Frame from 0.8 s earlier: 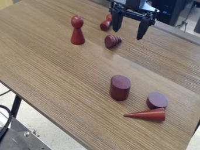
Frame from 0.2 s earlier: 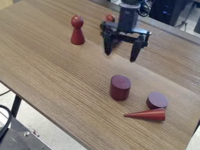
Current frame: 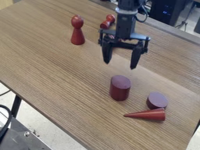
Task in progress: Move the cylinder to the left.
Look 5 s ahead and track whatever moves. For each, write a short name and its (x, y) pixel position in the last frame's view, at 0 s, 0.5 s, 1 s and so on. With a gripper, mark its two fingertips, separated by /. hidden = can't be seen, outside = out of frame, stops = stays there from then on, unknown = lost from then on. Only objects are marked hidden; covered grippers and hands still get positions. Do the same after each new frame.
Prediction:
tall dark red cylinder: (120, 88) (120, 88) (120, 88) (121, 88) (121, 89) (121, 89) (125, 89) (124, 67) (106, 47) (86, 38) (70, 43)
black robot gripper: (107, 64)/(132, 69) (106, 71)/(132, 76) (107, 78)/(133, 81) (108, 82)/(134, 86) (109, 87)/(134, 91) (109, 91)/(133, 95) (112, 92)/(136, 97) (112, 69)/(135, 74) (94, 49)/(116, 51) (75, 42)/(95, 40) (61, 48)/(81, 42)

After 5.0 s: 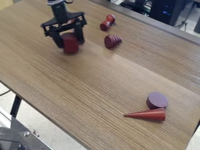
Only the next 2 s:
tall dark red cylinder: (70, 43) (62, 42) (65, 44) (71, 44) (76, 44)
black robot gripper: (61, 48)/(81, 42) (53, 45)/(73, 40) (54, 46)/(76, 41) (68, 45)/(92, 44) (92, 56)/(118, 60)

